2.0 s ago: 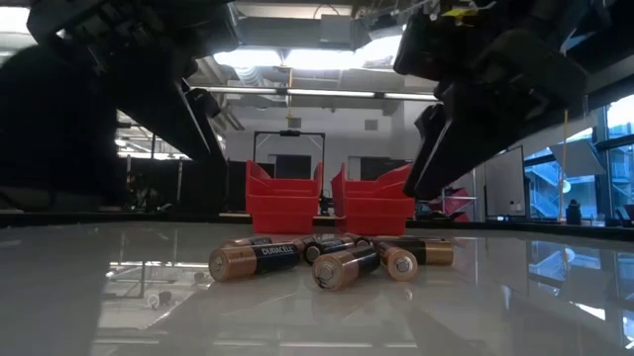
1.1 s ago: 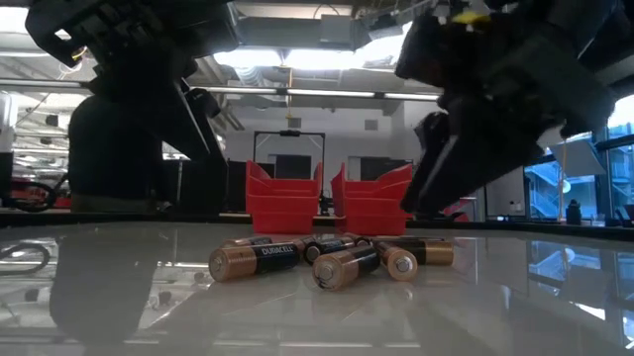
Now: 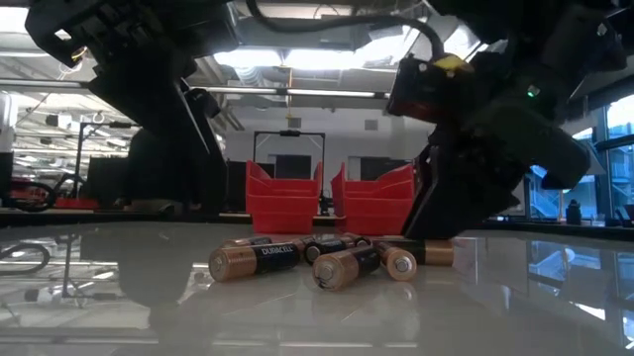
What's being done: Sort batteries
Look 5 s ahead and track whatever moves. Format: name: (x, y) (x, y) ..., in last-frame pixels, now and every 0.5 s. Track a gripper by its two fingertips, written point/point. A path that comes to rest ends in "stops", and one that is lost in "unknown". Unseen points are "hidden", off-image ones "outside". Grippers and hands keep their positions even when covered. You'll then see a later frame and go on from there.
copper and black battery: (418, 241) (414, 240) (376, 148) (313, 100) (295, 122) hidden hidden hidden hidden hidden hidden
robot's left gripper: (222, 170)/(206, 160) (220, 170)/(203, 159) (221, 170)/(203, 160) (224, 166)/(209, 155) (240, 153)/(225, 140) (239, 154)/(224, 141) (230, 162)/(213, 149) (253, 197)/(216, 192) (268, 211)/(231, 206) (286, 208)/(241, 210) (277, 240)/(234, 252)
robot's right gripper: (405, 257)/(400, 250) (415, 269)/(414, 266) (367, 151)/(367, 151) (307, 98)/(308, 100) (278, 121)/(280, 122) (282, 129)/(292, 132) (340, 106)/(342, 116) (415, 88)/(409, 94) (427, 88)/(422, 93) stops

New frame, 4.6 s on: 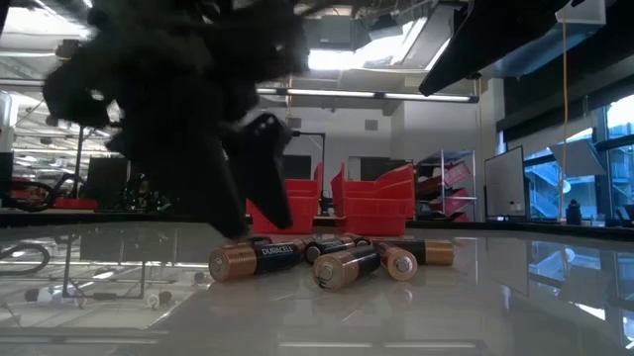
copper and black battery: (247, 247) (246, 248) (245, 248) (249, 172) (283, 100) (290, 134) (295, 150) (293, 163) hidden hidden hidden
robot's left gripper: (284, 223)/(241, 229) (274, 246)/(229, 259) (262, 260)/(227, 272) (263, 179)/(237, 180) (287, 101)/(282, 103) (288, 132)/(289, 133) (296, 152)/(302, 150) (284, 161)/(288, 160) (284, 144)/(270, 132) (277, 143)/(248, 119) (276, 171)/(244, 159)
robot's right gripper: (428, 88)/(423, 92) (428, 88)/(423, 93) (428, 88)/(423, 93) (429, 90)/(424, 94) (433, 93)/(427, 96) (434, 94)/(427, 97) (437, 96)/(430, 99) (439, 97)/(432, 101) (440, 97)/(433, 101) (439, 130)/(431, 140) (404, 179)/(405, 189)

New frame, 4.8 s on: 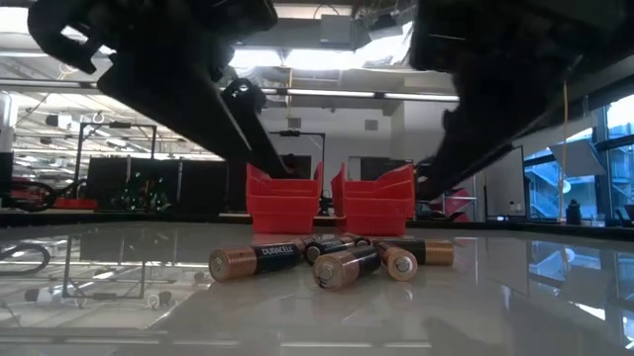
copper and black battery: (396, 244) (396, 244) (396, 244) (408, 245) (443, 245) (400, 105) (313, 75) (295, 102) (291, 128) hidden hidden
robot's left gripper: (278, 170)/(246, 157) (262, 179)/(221, 171) (256, 179)/(212, 170) (255, 180)/(209, 172) (249, 184)/(203, 178) (229, 197)/(178, 197) (206, 163)/(177, 173) (181, 121)/(163, 129) (177, 120)/(158, 128) (179, 120)/(160, 128) (189, 112)/(172, 114)
robot's right gripper: (427, 184)/(424, 194) (403, 221)/(404, 220) (401, 224)/(403, 223) (417, 274)/(418, 267) (439, 249)/(438, 247) (401, 112)/(401, 112) (316, 80)/(318, 82) (295, 102)/(297, 103) (284, 130)/(286, 131) (287, 139)/(293, 143) (315, 101)/(318, 110)

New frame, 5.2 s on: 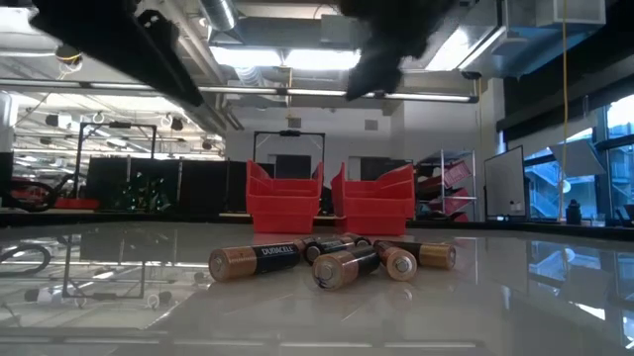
copper and black battery: (416, 254) (416, 254) (415, 254) (413, 253) (400, 249) (393, 247) (398, 245) (398, 244) (397, 244) (406, 228) (386, 126)
copper and black battery: (347, 267) (347, 267) (347, 267) (347, 267) (347, 267) (333, 266) (328, 265) stops
robot's left gripper: (202, 102)/(182, 95) (245, 102)/(221, 63) (256, 117)/(236, 99) (259, 117)/(242, 104) (259, 118)/(242, 104) (256, 121)/(238, 108) (253, 124)/(235, 111) (249, 127)/(231, 116) (241, 134)/(222, 124) (241, 135)/(222, 124) (246, 128)/(226, 120)
robot's right gripper: (348, 84)/(345, 98) (414, 105)/(411, 113) (423, 184)/(420, 191) (422, 272)/(424, 265) (397, 268)/(407, 261) (422, 267)/(437, 260) (422, 259)/(433, 251) (390, 245)/(406, 236) (396, 276)/(401, 268) (392, 249)/(393, 247) (382, 132)/(383, 132)

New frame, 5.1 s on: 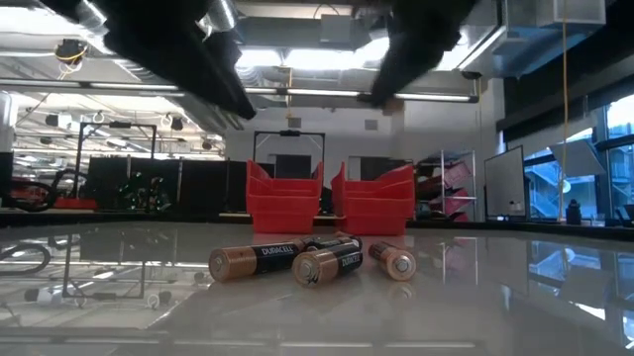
copper and black battery: (380, 101) (314, 81) (293, 110) hidden hidden hidden hidden hidden hidden hidden hidden
robot's left gripper: (251, 117)/(233, 108) (239, 81)/(231, 74) (219, 116)/(214, 110) (218, 117)/(212, 111) (215, 118)/(208, 111) (227, 105)/(213, 89) (301, 126)/(296, 113) (339, 189)/(343, 182) (352, 182)/(360, 172) (344, 215)/(364, 209) (341, 230)/(360, 228)
robot's right gripper: (373, 108)/(374, 109) (296, 73)/(298, 75) (290, 111)/(292, 113) (285, 125)/(294, 131) (305, 111)/(317, 124) (375, 105)/(378, 116) (442, 126)/(446, 129) (454, 142)/(458, 143) (458, 145)/(461, 145) (458, 145)/(461, 145) (465, 162)/(468, 158)

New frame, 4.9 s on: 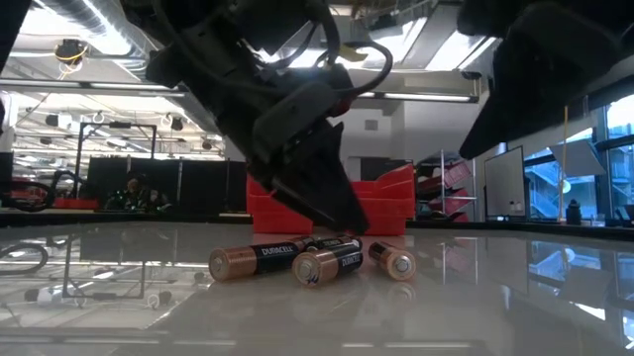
copper and black battery: (328, 265) (334, 265) (348, 267) stops
copper and black battery: (301, 247) (256, 249) (204, 251) (152, 255) hidden hidden hidden hidden hidden hidden hidden
copper and black battery: (323, 240) (284, 240) (238, 238) (204, 234) (185, 231) (165, 229) (148, 226) (139, 226) (133, 225) stops
copper and black battery: (348, 242) hidden hidden (343, 197) hidden hidden hidden hidden hidden hidden hidden
robot's left gripper: (342, 229)/(361, 228) (339, 250)/(356, 256) (338, 253)/(351, 258) (345, 164)/(355, 155) (300, 121)/(308, 119) (289, 142)/(297, 137) (238, 110)/(245, 96) outside outside outside (125, 159)/(131, 158)
robot's right gripper: (462, 155)/(465, 153) (464, 163)/(467, 159) (464, 163)/(467, 159) (465, 164)/(467, 160) (464, 163)/(467, 160) (461, 160)/(464, 159) (357, 47)/(342, 85) (250, 46)/(247, 81) (224, 25)/(233, 63) (224, 33)/(245, 61) (267, 27)/(278, 56)

